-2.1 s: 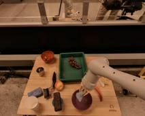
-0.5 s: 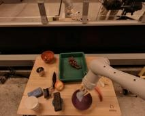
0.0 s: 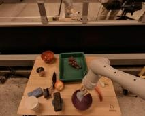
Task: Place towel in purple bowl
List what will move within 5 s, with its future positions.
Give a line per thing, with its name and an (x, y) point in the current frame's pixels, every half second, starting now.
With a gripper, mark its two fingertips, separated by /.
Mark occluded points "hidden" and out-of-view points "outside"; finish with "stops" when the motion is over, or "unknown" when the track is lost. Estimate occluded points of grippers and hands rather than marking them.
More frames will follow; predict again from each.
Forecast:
light blue towel: (80, 95) (80, 95) (80, 96) (81, 97) (81, 100) stops
robot's right gripper: (82, 93)/(80, 91) (83, 94)/(79, 90) (88, 98)/(76, 86) (88, 98)/(75, 86) stops

